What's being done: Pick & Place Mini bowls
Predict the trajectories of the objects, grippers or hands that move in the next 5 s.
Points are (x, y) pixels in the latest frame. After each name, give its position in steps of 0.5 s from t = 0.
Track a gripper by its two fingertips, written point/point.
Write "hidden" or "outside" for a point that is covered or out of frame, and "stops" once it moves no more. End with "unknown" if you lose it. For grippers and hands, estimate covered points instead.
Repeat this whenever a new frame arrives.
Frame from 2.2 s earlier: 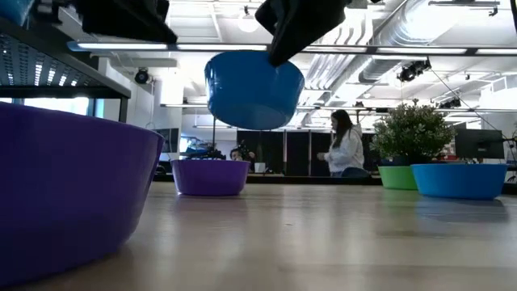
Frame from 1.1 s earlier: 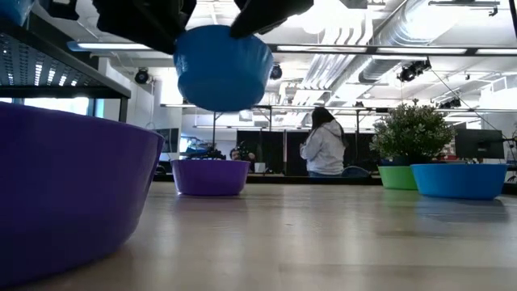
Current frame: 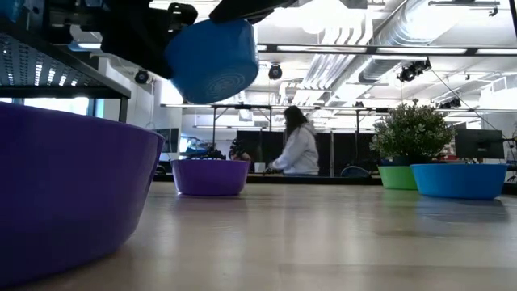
blue mini bowl: (212, 61) (208, 51) (196, 32) (140, 5) hidden hidden (3, 2) (3, 2) (6, 3) (10, 5) (12, 6)
robot's left gripper: (179, 74)/(176, 75) (186, 56)/(185, 57) (180, 33)/(180, 33) outside outside outside outside outside outside outside outside
robot's right gripper: (215, 14)/(215, 15) outside (329, 18)/(327, 20) (344, 46)/(344, 46) (343, 46)/(342, 46) (342, 45)/(342, 45) (342, 44)/(342, 44) stops

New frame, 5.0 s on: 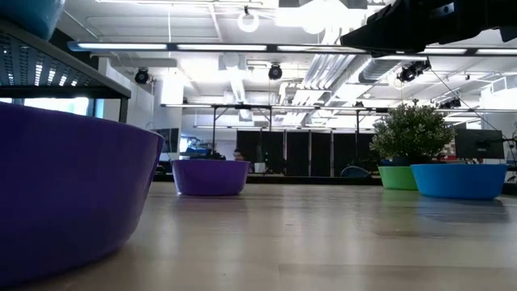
robot's left gripper: outside outside outside outside outside outside outside outside (184, 18)/(184, 17) (217, 103)/(214, 102) (230, 130)/(225, 129)

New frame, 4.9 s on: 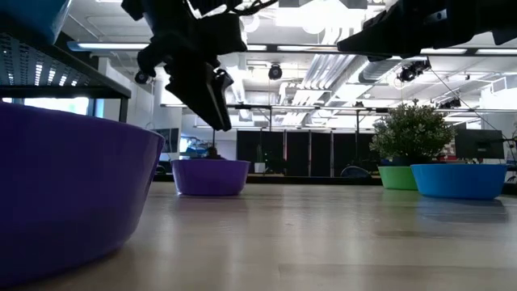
purple mini bowl: (211, 177) (211, 177) (211, 177) (220, 175) (229, 174) (219, 145) (178, 77) (153, 36) hidden hidden hidden
robot's left gripper: (228, 128)/(221, 127) (243, 138)/(240, 137) (240, 155)/(239, 152) (233, 171)/(231, 168) (233, 173)/(232, 173) (237, 132)/(237, 132) (199, 50)/(199, 49) outside outside outside outside

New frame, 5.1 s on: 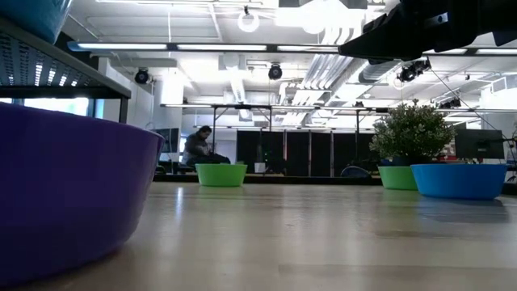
robot's left gripper: outside outside outside outside outside outside outside outside outside outside (184, 18)/(184, 18)

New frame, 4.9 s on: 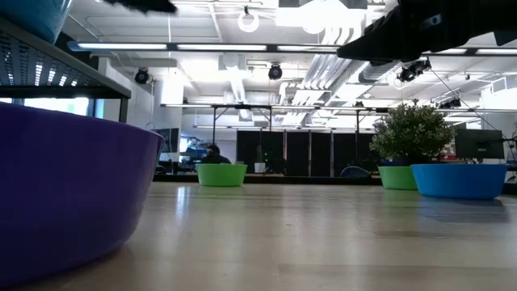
green mini bowl: (406, 178) (406, 178) (406, 178) (406, 178) (406, 178) (406, 178) (406, 178) (408, 177) (372, 158) (289, 154) (246, 169)
robot's left gripper: (176, 10)/(175, 10) (192, 21)/(192, 21) (168, 18)/(168, 18) (156, 39)/(156, 39) (153, 44)/(153, 44) stops
robot's right gripper: (338, 53)/(338, 53) (353, 90)/(353, 90) (394, 104)/(396, 105) (413, 115)/(415, 116) (425, 128)/(432, 123) (390, 160)/(397, 155) (383, 171)/(389, 170) (393, 179)/(393, 179) (356, 152)/(357, 152) (281, 147)/(281, 147) (244, 165)/(243, 164)

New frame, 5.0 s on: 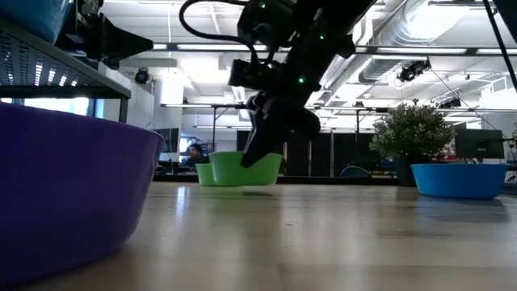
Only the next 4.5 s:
green mini bowl: (246, 169) (237, 176) (236, 177) (236, 177) (236, 177) (236, 177) (236, 177) (236, 177) (236, 177) (243, 147)
robot's left gripper: (153, 43)/(153, 43) (152, 49)/(152, 49) (154, 54)/(154, 54) (183, 65)/(183, 65) (215, 82)/(215, 82) (223, 95)/(218, 95) (235, 125)/(228, 126) (241, 150)/(237, 151) (237, 172)/(233, 175) (240, 156)/(240, 156)
robot's right gripper: (244, 165)/(243, 164) (234, 162)/(233, 160) (248, 123)/(248, 122) (271, 103)/(271, 103) (313, 72)/(313, 72) stops

